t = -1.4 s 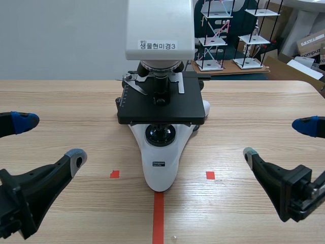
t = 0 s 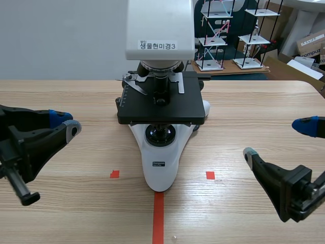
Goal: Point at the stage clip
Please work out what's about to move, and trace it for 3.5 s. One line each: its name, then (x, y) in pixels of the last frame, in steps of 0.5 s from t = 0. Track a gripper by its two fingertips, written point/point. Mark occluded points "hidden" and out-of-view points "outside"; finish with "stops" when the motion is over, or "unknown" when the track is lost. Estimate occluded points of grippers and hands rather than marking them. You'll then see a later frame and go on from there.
robot's left gripper: (72, 122)/(75, 125) (86, 101)/(86, 101) (99, 80)/(99, 80) (103, 81)/(103, 81) stops

